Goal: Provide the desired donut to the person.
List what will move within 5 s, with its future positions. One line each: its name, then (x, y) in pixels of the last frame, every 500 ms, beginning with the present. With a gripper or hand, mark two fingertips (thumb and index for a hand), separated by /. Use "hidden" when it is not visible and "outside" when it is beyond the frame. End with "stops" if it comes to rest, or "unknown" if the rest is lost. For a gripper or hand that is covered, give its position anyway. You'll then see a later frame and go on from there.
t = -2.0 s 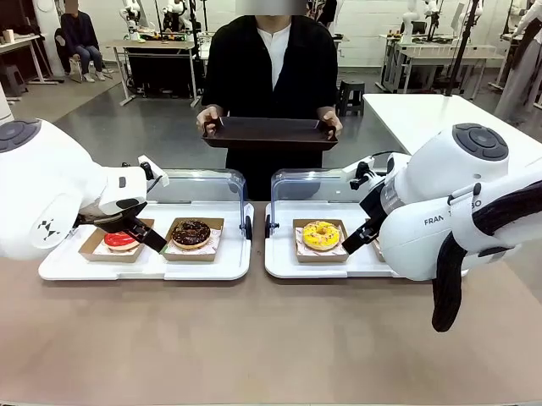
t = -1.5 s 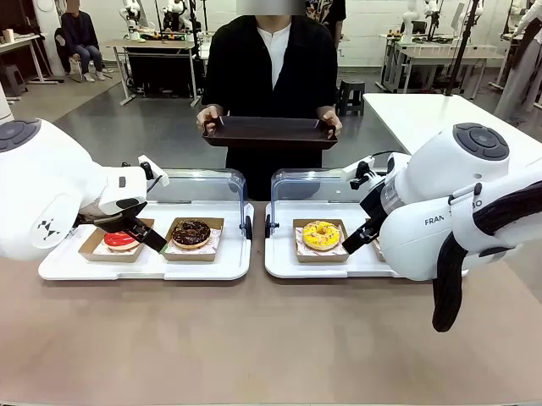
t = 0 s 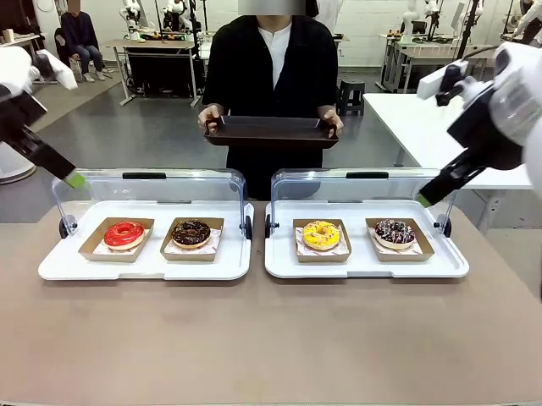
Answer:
dark serving tray with handles: (271, 132) (271, 131) (271, 131) (270, 131) (268, 131) (268, 132) (267, 131) (264, 130) (260, 130) (256, 131) (252, 131)
hand on the left: (218, 116)/(210, 128) (218, 116)/(211, 128) (218, 116)/(210, 128) (216, 116)/(208, 128) (213, 117)/(207, 128) (210, 118)/(207, 129) (217, 113)/(207, 127) (214, 115)/(205, 128) (212, 115)/(202, 128) (209, 114)/(200, 128) (206, 114)/(196, 128)
hand on the right: (325, 117)/(332, 132) (325, 117)/(332, 132) (325, 118)/(331, 132) (326, 123)/(330, 132) (325, 123)/(329, 132) (326, 124)/(329, 133) (325, 124)/(329, 134) (322, 119)/(326, 132) (322, 119)/(323, 131) (321, 119)/(317, 130) (316, 131)/(310, 149)
robot's left gripper: (79, 184)/(50, 162) (71, 172)/(41, 148) (71, 166)/(49, 150) (26, 127)/(37, 123) outside/(1, 130) outside outside outside outside outside outside
robot's right gripper: (460, 174)/(423, 201) (478, 164)/(439, 195) (475, 167)/(443, 186) (484, 136)/(483, 135) (506, 137)/(523, 140) (519, 148)/(540, 154) (525, 144)/outside stops

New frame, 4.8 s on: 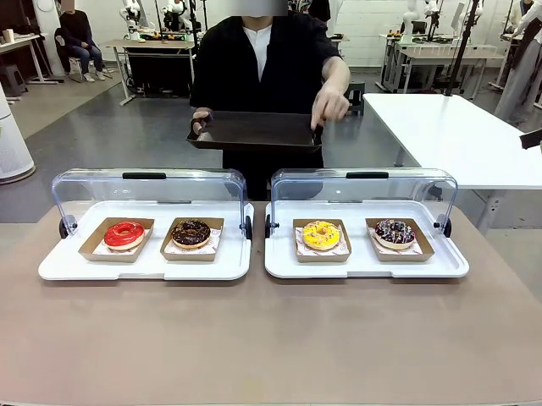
hand on the right: (321, 119)/(313, 129) (307, 135)/(310, 158) (303, 137)/(309, 161) (303, 137)/(308, 159) (304, 136)/(307, 157) (308, 136)/(311, 158) stops
robot's right gripper: (523, 143)/outside (522, 143)/outside (522, 143)/outside (522, 143)/outside (519, 140)/(540, 148) (447, 109)/(465, 114) (374, 182)/(385, 194) (351, 198)/(361, 218) (352, 203)/(363, 225) (351, 203)/(362, 224) (342, 219)/(345, 246)

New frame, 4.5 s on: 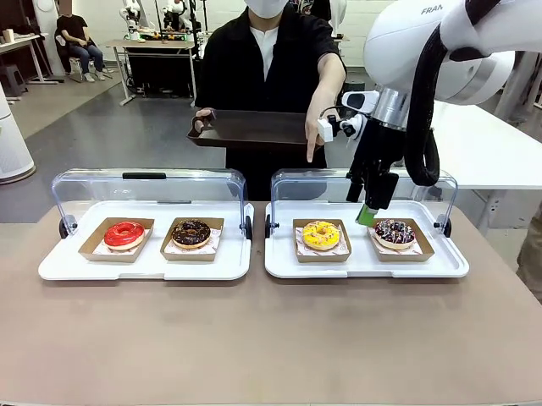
robot's right gripper: (351, 203)/(362, 224) (342, 219)/(345, 246) (325, 233)/(329, 260) (321, 232)/(325, 259) (321, 232)/(325, 258) (308, 233)/(311, 260) (298, 240)/(301, 266) (298, 239)/(300, 265) (300, 241)/(303, 267) (301, 245)/(304, 271) (301, 251)/(304, 269)

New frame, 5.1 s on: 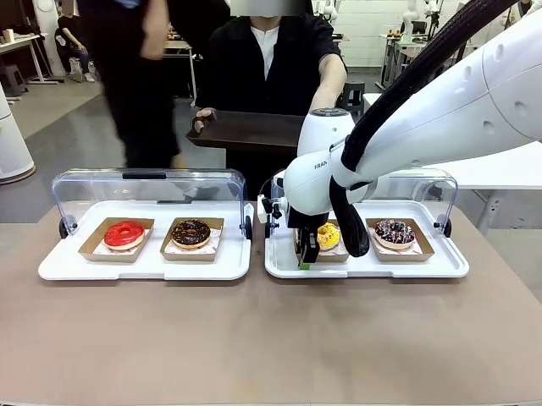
yellow donut in cardboard box: (322, 239) (321, 241) (324, 243) (330, 236) (333, 200) (339, 182) (346, 171) (353, 160) stops
dark serving tray with handles: (255, 130) (255, 130) (255, 130) (256, 130) (259, 130) (260, 130) (260, 131) (260, 131) (260, 137) (259, 145) (258, 152)
hand on the left: (211, 113)/(199, 127) (211, 113)/(199, 127) (210, 112)/(199, 126) (210, 112)/(199, 125) (212, 113)/(202, 127) (211, 114)/(200, 127) (209, 115)/(198, 126) (207, 117)/(195, 126) (201, 121)/(190, 131) (195, 127)/(185, 136) (188, 132)/(180, 142)
hand on the right: (308, 138)/(311, 161) (308, 138)/(311, 161) (307, 134)/(309, 155) outside (334, 119)/(336, 135) (334, 119)/(336, 135) (334, 120)/(336, 135) (334, 120)/(336, 135) (338, 124)/(339, 138) (343, 130)/(342, 142) (348, 135)/(345, 146)
robot's right gripper: (301, 255)/(303, 267) (302, 261)/(302, 263) (303, 263)/(303, 264) (314, 259)/(314, 259) (313, 222)/(313, 223) (327, 180)/(327, 180) (332, 177)/(332, 177) stops

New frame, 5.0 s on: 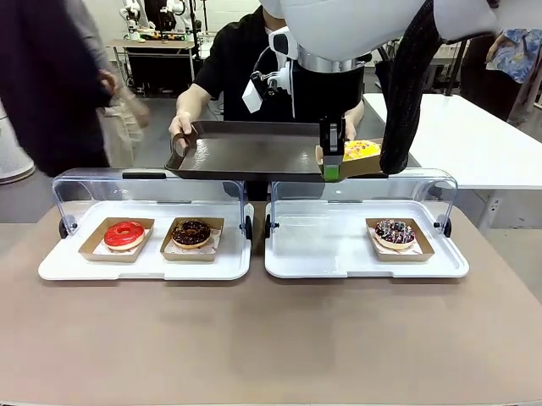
yellow donut in cardboard box: (354, 157) (354, 157) (322, 127) (311, 131) (300, 135) (289, 140) (294, 144) (293, 146) (290, 146) (285, 147) (285, 145)
hand on the right: (348, 135)/(345, 146) (349, 137)/(346, 148) (344, 137)/(344, 150) (343, 135)/(343, 148) (342, 133)/(343, 147) (340, 130)/(342, 145) (340, 131)/(341, 147) (338, 132)/(340, 148) (335, 131)/(336, 147) (332, 132)/(332, 148) (330, 129)/(331, 147)
robot's right gripper: (330, 175)/(330, 176) (330, 175)/(330, 176) (299, 141)/(299, 141) (270, 133)/(269, 133) (261, 147)/(260, 147) (266, 151)/(266, 152) (274, 150)/(272, 159) (271, 145)/(268, 160) (279, 136)/(276, 158) stops

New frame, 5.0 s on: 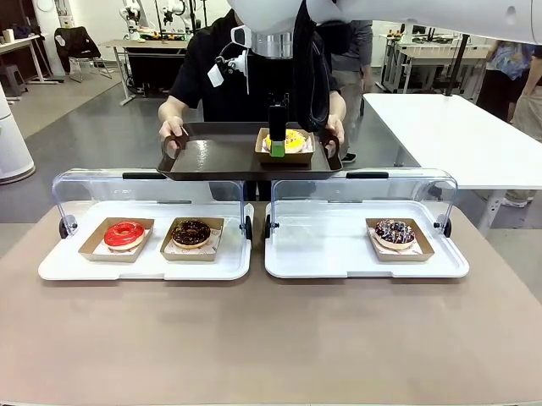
yellow donut in cardboard box: (285, 145) (290, 144) (292, 144) (292, 140) (293, 132) (294, 130) (293, 133) (292, 136) (288, 134) (285, 131) (282, 133)
dark serving tray with handles: (250, 151) (254, 149) (257, 149) (257, 145) (261, 136) (265, 134) (266, 138) (265, 140) (261, 138) (258, 136) (255, 137)
hand on the left: (180, 134)/(172, 145) (184, 131)/(176, 142) (186, 130)/(179, 141) (189, 127)/(181, 138) (194, 118)/(187, 132) (206, 116)/(200, 129) (212, 120)/(203, 132) (215, 122)/(204, 134) (212, 121)/(200, 134) (208, 120)/(197, 134) (207, 120)/(196, 134)
hand on the right: (330, 129)/(331, 147) (334, 127)/(335, 143) (337, 128)/(338, 144) (336, 125)/(337, 140) (334, 119)/(335, 134) (328, 123)/(330, 137) (326, 126)/(329, 140) (324, 129)/(327, 142) (321, 127)/(324, 140) (333, 110)/(339, 115) (371, 95)/(380, 92)
robot's right gripper: (279, 134)/(277, 156) (279, 134)/(277, 156) (279, 133)/(276, 154) (322, 76)/(316, 85) (425, 94)/(429, 115) (463, 112)/(466, 131) (475, 133)/(482, 150) (481, 132)/(490, 150) stops

